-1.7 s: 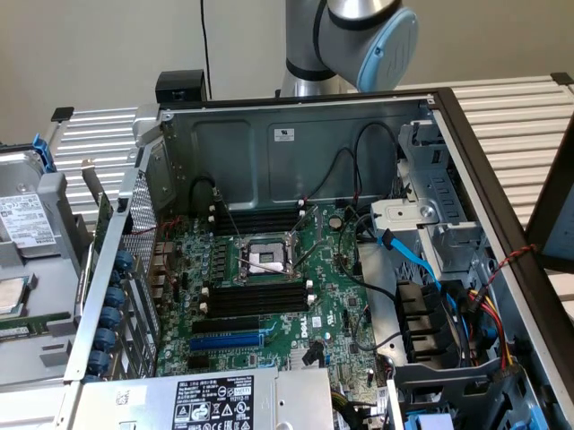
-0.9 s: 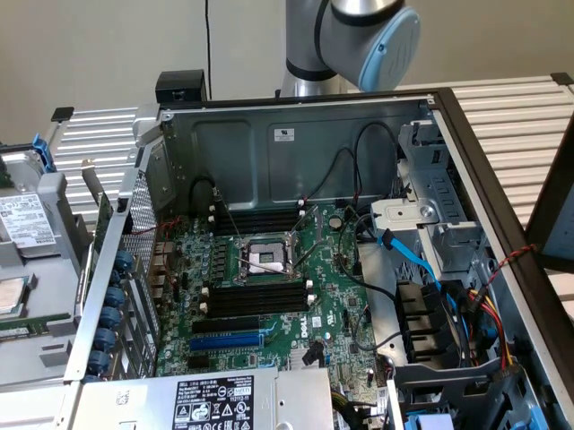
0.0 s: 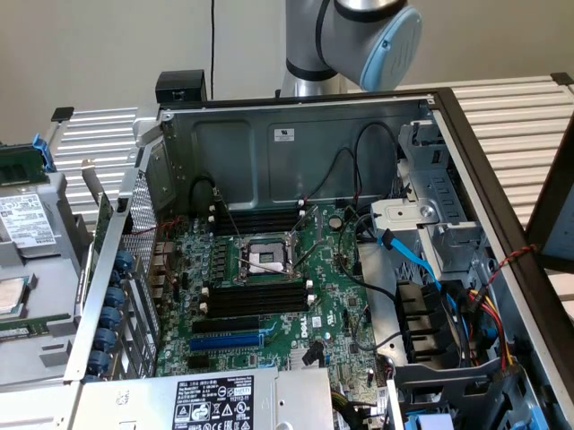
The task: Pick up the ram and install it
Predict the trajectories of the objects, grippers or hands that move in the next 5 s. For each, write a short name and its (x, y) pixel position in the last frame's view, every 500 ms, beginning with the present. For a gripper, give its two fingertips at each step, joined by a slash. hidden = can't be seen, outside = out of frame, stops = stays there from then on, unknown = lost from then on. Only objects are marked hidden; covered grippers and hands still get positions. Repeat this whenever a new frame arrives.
green RAM stick: (13, 168) (14, 166) (19, 165) (27, 163) (45, 160) (64, 158) (81, 156) (93, 154) (105, 153) (116, 151) (128, 150)
black two-finger gripper: outside (2, 165)/(4, 160) (12, 163)/(14, 159) (29, 161)/(30, 156) (48, 158)/(49, 153) (67, 155)/(68, 149) (84, 152)/(86, 147) (96, 151)/(98, 145) (107, 149)/(109, 144) (119, 148)/(121, 142) (131, 146)/(133, 141)

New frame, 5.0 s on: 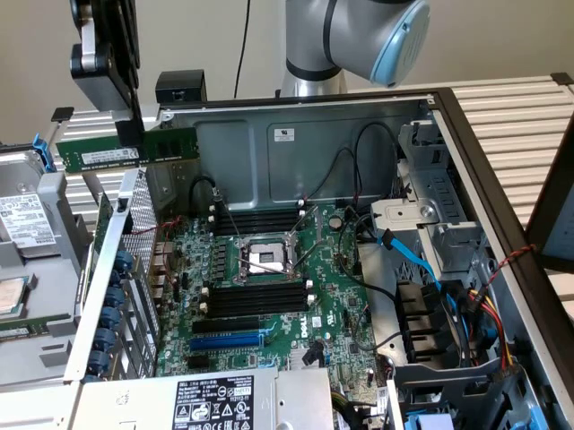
green RAM stick: (128, 150) (122, 150) (115, 151) (109, 151) (86, 156) (63, 160) (43, 164) (23, 171) (14, 181) (14, 192) (12, 202)
black two-finger gripper: (131, 146)/(133, 141) (125, 147)/(126, 141) (118, 147)/(120, 142) (112, 148)/(114, 142) (88, 152)/(90, 146) (65, 156)/(66, 150) (47, 160)/(48, 155) (23, 169)/(25, 163) outside outside outside

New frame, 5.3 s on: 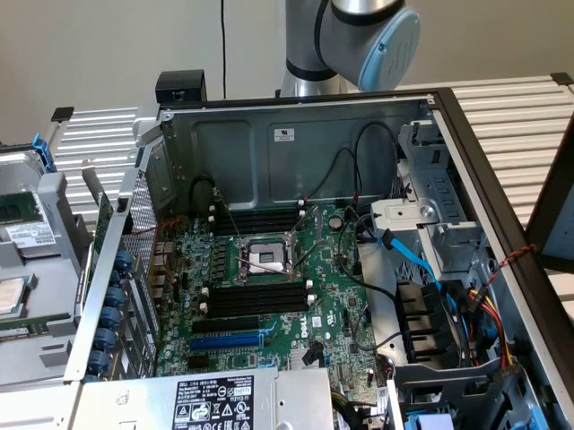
green RAM stick: (11, 209) (9, 220) (7, 232) (5, 245) (5, 255) (6, 266) (7, 276) (8, 284) (9, 291) (9, 297) (10, 304)

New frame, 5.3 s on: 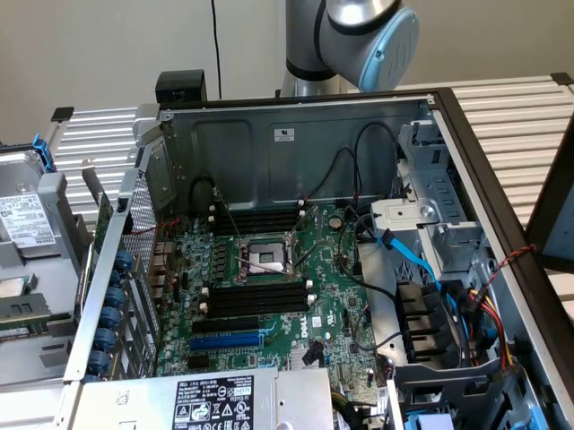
green RAM stick: (11, 308) (11, 314) (11, 320) (11, 325) (11, 329) (12, 332) (12, 334) (12, 337) stops
black two-finger gripper: outside outside outside outside (1, 331)/(3, 325) (1, 332)/(3, 327) (2, 335)/(4, 329) (2, 338)/(5, 331) (3, 339)/(6, 333) stops

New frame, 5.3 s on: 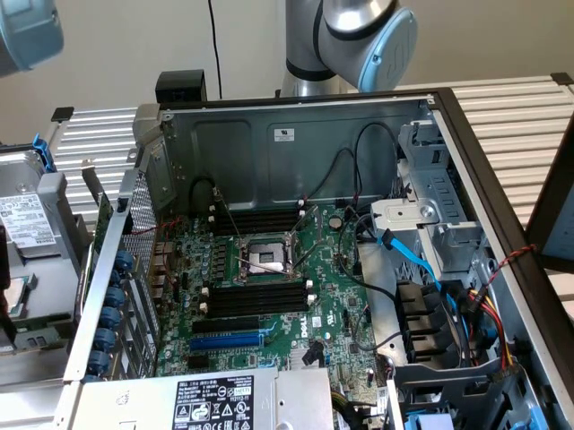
green RAM stick: (14, 341) (14, 342) (14, 343) (14, 343) (14, 344) (14, 344) (16, 350) (17, 358) stops
black two-finger gripper: (5, 343)/(8, 337) (5, 344)/(8, 337) (5, 344)/(7, 338) (4, 345)/(7, 339) (4, 346)/(6, 339) (4, 346)/(6, 340) (3, 348)/(7, 337) (2, 347)/(7, 332) (0, 329)/(4, 319) outside outside

